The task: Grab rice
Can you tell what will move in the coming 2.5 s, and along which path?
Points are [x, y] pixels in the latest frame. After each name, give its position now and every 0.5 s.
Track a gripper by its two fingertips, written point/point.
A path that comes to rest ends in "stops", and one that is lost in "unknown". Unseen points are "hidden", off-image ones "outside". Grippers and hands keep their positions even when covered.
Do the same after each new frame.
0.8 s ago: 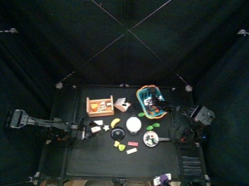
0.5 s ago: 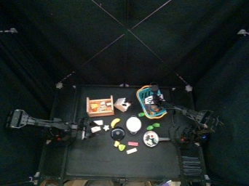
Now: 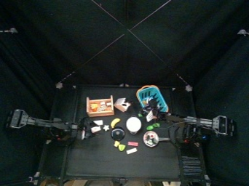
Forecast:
robot's left gripper: [100, 126]/[99, 135] [98, 126]/[98, 135] [95, 126]/[96, 134] [94, 126]/[96, 134] [96, 126]/[97, 134] [97, 127]/[99, 134]
robot's right gripper: [138, 113]/[143, 109] [137, 130]/[139, 124] [136, 132]/[139, 126] [136, 134]/[138, 127] stops

